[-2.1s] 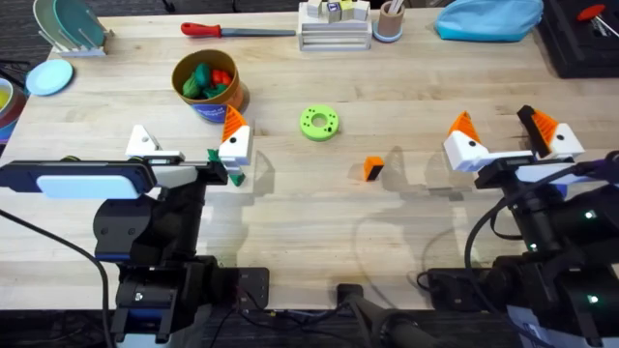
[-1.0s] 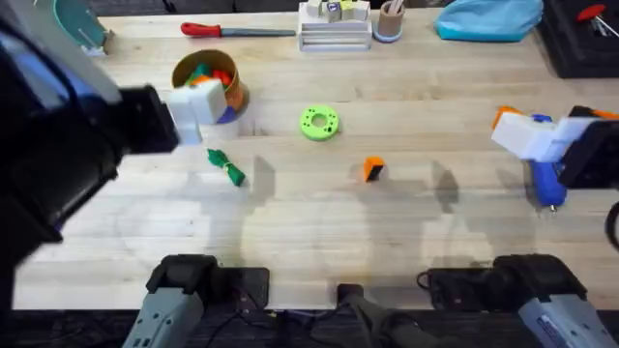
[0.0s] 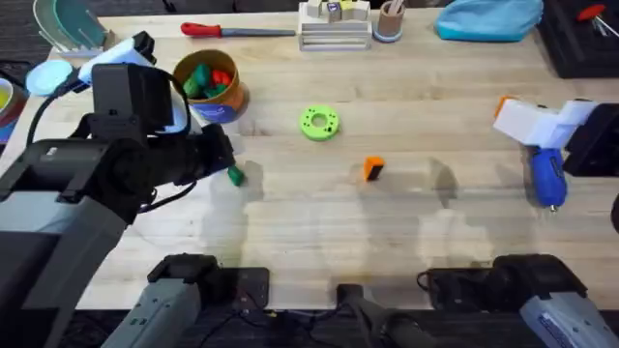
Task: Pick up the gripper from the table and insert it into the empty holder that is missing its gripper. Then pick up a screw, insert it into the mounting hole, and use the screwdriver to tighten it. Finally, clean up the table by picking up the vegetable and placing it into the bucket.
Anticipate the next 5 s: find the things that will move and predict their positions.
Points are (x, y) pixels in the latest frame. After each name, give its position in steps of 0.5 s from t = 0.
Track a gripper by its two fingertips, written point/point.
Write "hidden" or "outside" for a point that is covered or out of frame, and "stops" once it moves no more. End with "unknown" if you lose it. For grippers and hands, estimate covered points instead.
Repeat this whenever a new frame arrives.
left gripper: (218, 145)/(228, 145) (231, 125)/(275, 119) (248, 99)/(314, 88) (237, 89)/(311, 86) (212, 72)/(315, 107) (225, 109)/(316, 144) (239, 121)/(321, 157) (239, 121)/(321, 157) (244, 124)/(324, 161) (260, 133)/(333, 176) (275, 142)/(342, 192)
right gripper: (504, 97)/(571, 102) (503, 100)/(570, 104) (503, 100)/(570, 104) (503, 100)/(570, 104) (503, 100)/(570, 104) (503, 100)/(570, 104) (503, 100)/(570, 104) (503, 100)/(570, 104) (494, 103)/(559, 106) (449, 120)/(505, 116) (404, 138)/(451, 125)

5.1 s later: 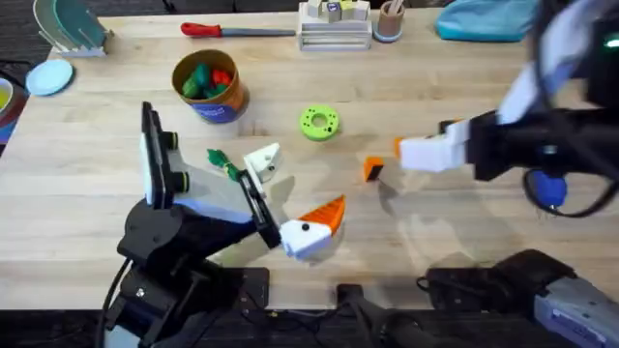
left gripper: (279, 144)/(344, 195) (291, 153)/(350, 216) stops
right gripper: (395, 141)/(440, 127) (360, 167)/(406, 157) (362, 165)/(405, 161) (363, 168)/(400, 164) (365, 170)/(395, 167) (368, 171)/(389, 169) (368, 170)/(386, 168) (368, 171)/(386, 169) (370, 172)/(381, 170) (373, 166)/(383, 166) (360, 158)/(368, 163)

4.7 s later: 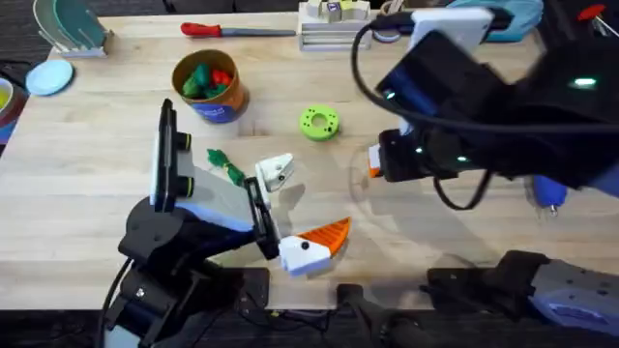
orange gripper finger with black pad: (379, 166) (359, 159) (336, 185) (328, 182) (321, 179) (314, 176) (308, 173) (298, 170) (287, 162) (291, 165) (293, 169)
left gripper: (292, 155)/(350, 217) (292, 155)/(350, 217) (292, 155)/(350, 217) (292, 155)/(350, 217) (292, 155)/(350, 217) (292, 154)/(350, 217) (292, 154)/(350, 217) (289, 153)/(348, 211) (280, 148)/(342, 196) (284, 151)/(346, 203) (288, 154)/(348, 210)
right gripper: (375, 164)/(385, 164) (350, 154)/(357, 162) (328, 178)/(334, 188) (323, 175)/(328, 185) (318, 172)/(322, 183) (314, 168)/(317, 180) (308, 166)/(311, 178) (297, 164)/(300, 176) (281, 156)/(286, 167) (284, 158)/(289, 170) (286, 159)/(291, 172)

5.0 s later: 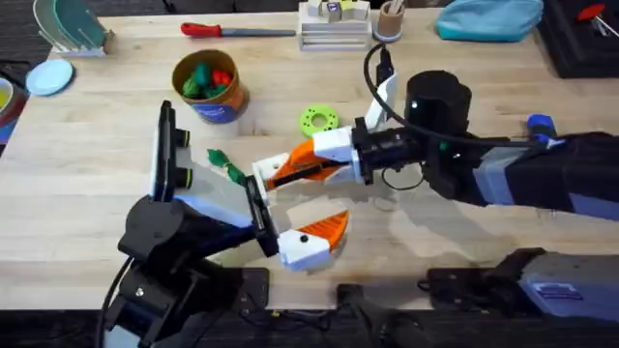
left gripper: (288, 154)/(348, 210) (286, 152)/(348, 207) (293, 154)/(348, 208) (318, 163)/(348, 208) stops
right gripper: (286, 159)/(291, 172) (284, 156)/(292, 172) (285, 149)/(301, 174) (299, 128)/(324, 157) (326, 100)/(354, 121) (341, 98)/(372, 102) (325, 130)/(348, 123) (313, 145)/(334, 128) (314, 136)/(332, 123) stops

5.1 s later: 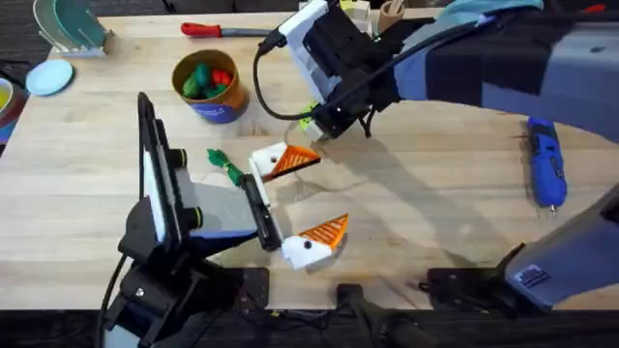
right gripper: (315, 135)/(329, 123) (316, 137)/(330, 124) (320, 132)/(327, 126) (322, 128)/(326, 124) (326, 109)/(330, 106) (339, 71)/(342, 69) (370, 70)/(374, 70) (335, 113)/(339, 113) (299, 138)/(303, 137) (288, 147)/(292, 146) (277, 157)/(280, 154)

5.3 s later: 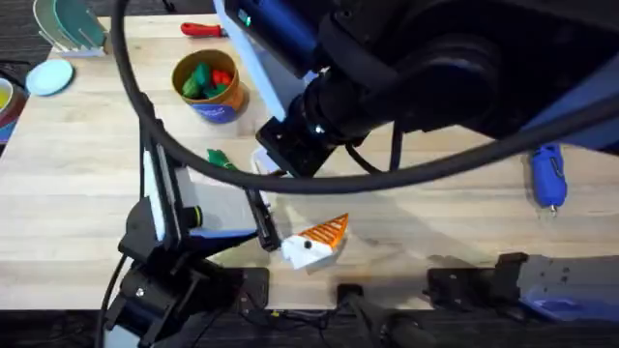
orange gripper finger with black pad: (291, 161) hidden hidden hidden (291, 160) (291, 160) (300, 174) (307, 184) (304, 180) (300, 174) (297, 170)
small black screw: hidden hidden hidden hidden (273, 159) (273, 159) (279, 175) (283, 186) (281, 182) (278, 177) (276, 174)
left gripper: (320, 159)/(348, 214) (320, 159)/(348, 213) (320, 159)/(348, 213) (320, 158)/(348, 212) (321, 158)/(348, 211) (321, 158)/(348, 211) (328, 171)/(339, 193) (333, 180)/(334, 182) (330, 175)/(331, 177) (325, 167)/(326, 169) (322, 162)/(323, 164)
right gripper: (270, 162)/(274, 159) (269, 163)/(274, 159) (269, 164)/(274, 159) (294, 171)/(312, 149) (337, 182)/(373, 132) (398, 232)/(428, 162) (429, 264)/(450, 188) (428, 265)/(449, 190) (447, 224)/(479, 174) (480, 156)/(531, 145) (500, 116)/(563, 129)

